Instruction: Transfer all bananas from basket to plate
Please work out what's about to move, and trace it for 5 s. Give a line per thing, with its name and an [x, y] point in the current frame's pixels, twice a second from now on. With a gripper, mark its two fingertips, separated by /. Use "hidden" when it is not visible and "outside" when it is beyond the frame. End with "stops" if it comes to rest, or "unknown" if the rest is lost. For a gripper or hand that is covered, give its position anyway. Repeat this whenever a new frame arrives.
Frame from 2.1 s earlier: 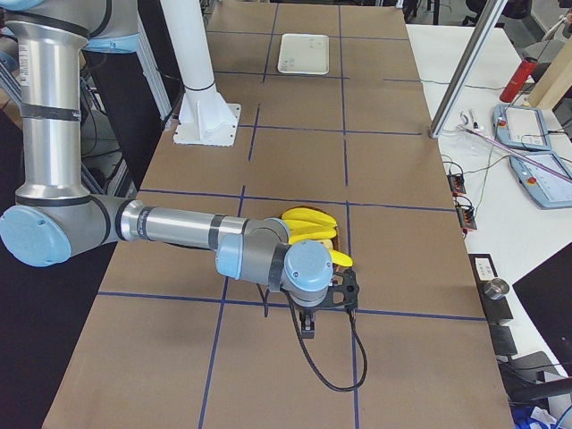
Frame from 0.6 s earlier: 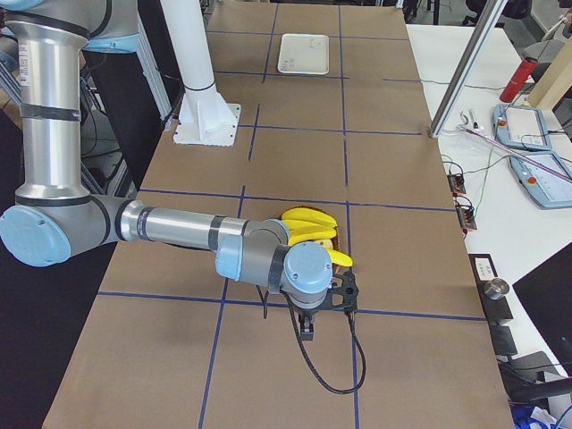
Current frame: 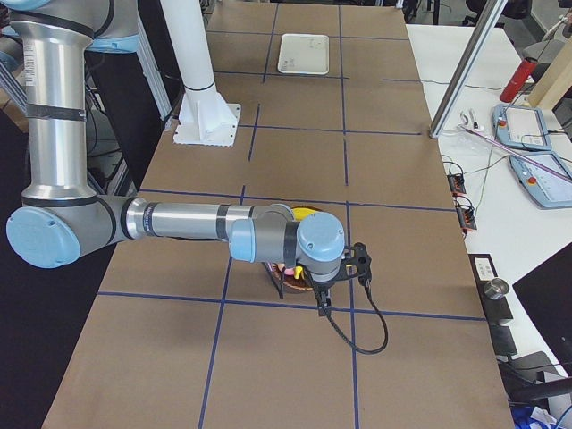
robot's right gripper: [318, 273]/[323, 306] [317, 257]/[326, 287] [310, 250]/[317, 277] [305, 242]/[314, 265] [305, 245]/[313, 266] [303, 248]/[311, 268] [303, 246]/[312, 265] [306, 247]/[314, 267] stops

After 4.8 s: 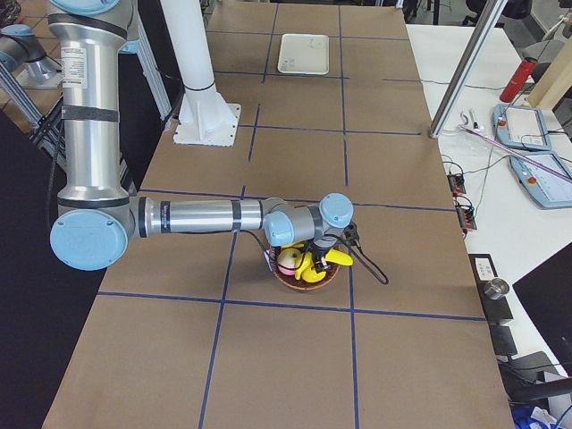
yellow banana: [322, 259] [326, 261] [331, 263] [335, 256] [341, 210] [347, 165] [351, 121] [333, 105] [315, 89] [301, 76] [299, 72]
robot's left gripper: outside outside outside outside outside outside outside/[328, 4] [339, 11]/[342, 14] [335, 30]/[341, 28] [327, 40]/[335, 34] [315, 58]/[324, 48]
robot's right gripper: [306, 250]/[313, 268] [306, 253]/[311, 265] [307, 252]/[312, 264] [315, 254]/[321, 267] [330, 216]/[336, 228] [342, 151]/[346, 163] [332, 113]/[335, 123] [308, 89]/[310, 99] [292, 74]/[294, 84] [285, 68]/[287, 78] [281, 63]/[283, 73]

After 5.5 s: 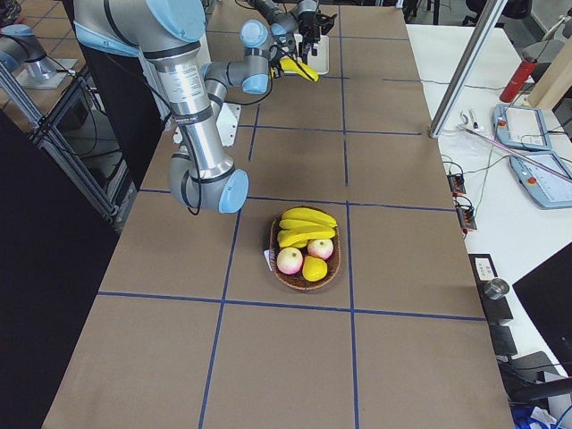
yellow banana: [296, 69] [295, 68] [294, 68] [293, 68] [293, 68] [297, 67] [306, 64] [308, 55] [309, 45] [310, 35] [310, 31]
robot's left gripper: [305, 66]/[314, 57] [298, 75]/[306, 66] [295, 77]/[304, 67] [296, 77]/[302, 71] [297, 77]/[301, 73] [297, 78]/[301, 73] [309, 73]/[313, 69] [318, 54]/[320, 52] [311, 40]/[312, 41] [313, 36]/[313, 39] [314, 34]/[314, 38]
robot's right gripper: [279, 61]/[281, 72] [278, 61]/[280, 71] [277, 61]/[279, 71] [277, 61]/[279, 72] [276, 60]/[279, 71] [274, 53]/[279, 75] [280, 56]/[284, 78] [290, 73]/[294, 95] [297, 90]/[300, 112] [299, 92]/[301, 114] [302, 96]/[304, 118]

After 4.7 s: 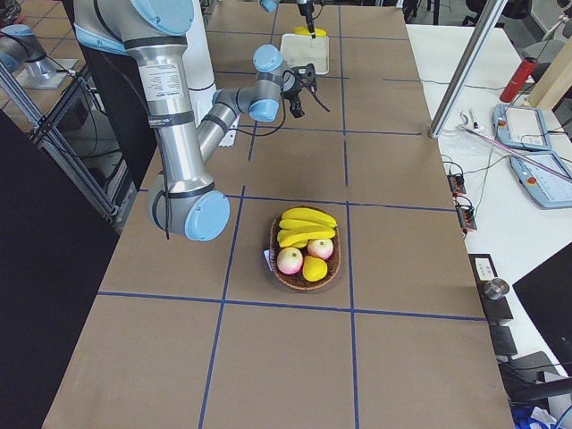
robot's left gripper: [313, 35]/[314, 39] [314, 34]/[314, 38] [314, 33]/[314, 37] [314, 34]/[314, 39] [311, 37]/[311, 43] [310, 34]/[310, 44] [309, 33]/[308, 42] [308, 27]/[309, 35] [308, 38]/[310, 45] [304, 46]/[308, 53] [304, 47]/[308, 54]
robot's right gripper: [299, 92]/[302, 114] [303, 97]/[305, 119] [304, 98]/[305, 120] [304, 98]/[306, 120] [305, 98]/[306, 120] [305, 98]/[307, 120] [314, 107]/[315, 130] [313, 146]/[316, 168] [305, 176]/[310, 198] [300, 208]/[304, 230] [296, 226]/[300, 249]

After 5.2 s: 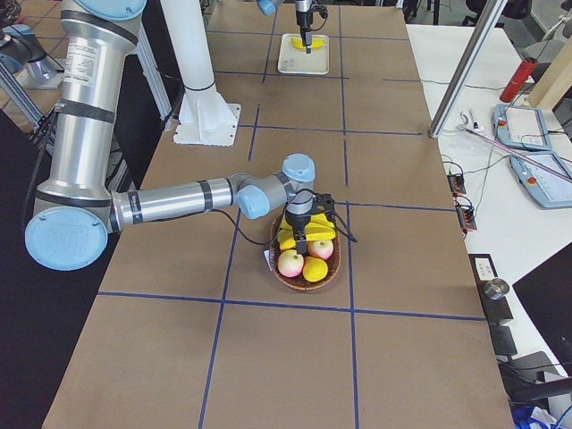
yellow banana: [307, 237] [307, 237] [307, 237] [306, 237] [306, 237] [305, 236] [306, 225] [308, 213] [313, 185] [322, 130] [309, 101]
robot's right gripper: [295, 230]/[300, 252] [297, 227]/[301, 250] [297, 226]/[302, 248] [295, 228]/[300, 248] [295, 229]/[299, 247] [295, 233]/[298, 243] [296, 231]/[298, 241] [295, 227]/[298, 237] [306, 182]/[310, 192] [313, 128]/[316, 138] [302, 97]/[304, 107]

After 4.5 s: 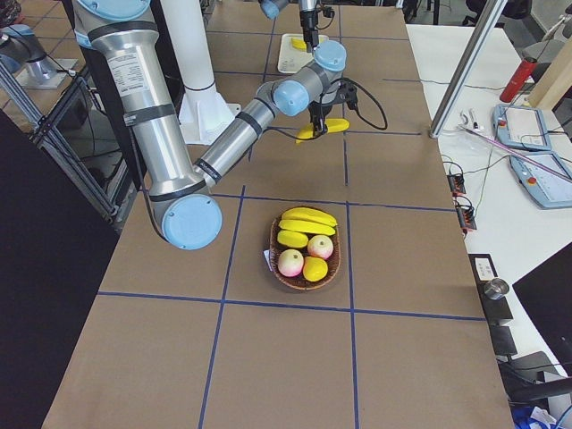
yellow banana: [322, 129] [309, 100] [302, 88] [297, 80] [296, 76] stops
robot's left gripper: [309, 53]/[314, 57] [307, 58]/[315, 55] [304, 65]/[312, 56] [301, 68]/[310, 58] [302, 71]/[311, 60] [301, 76]/[310, 65] [301, 79]/[310, 69] [303, 80]/[309, 73] stops
robot's right gripper: [313, 127]/[315, 137] [301, 97]/[303, 106] [294, 83]/[297, 93] [288, 77]/[291, 86] [287, 74]/[290, 83] [286, 73]/[289, 82] [286, 72]/[289, 82] [286, 72]/[289, 82] [286, 71]/[289, 81] [285, 66]/[290, 83] [284, 62]/[291, 84]

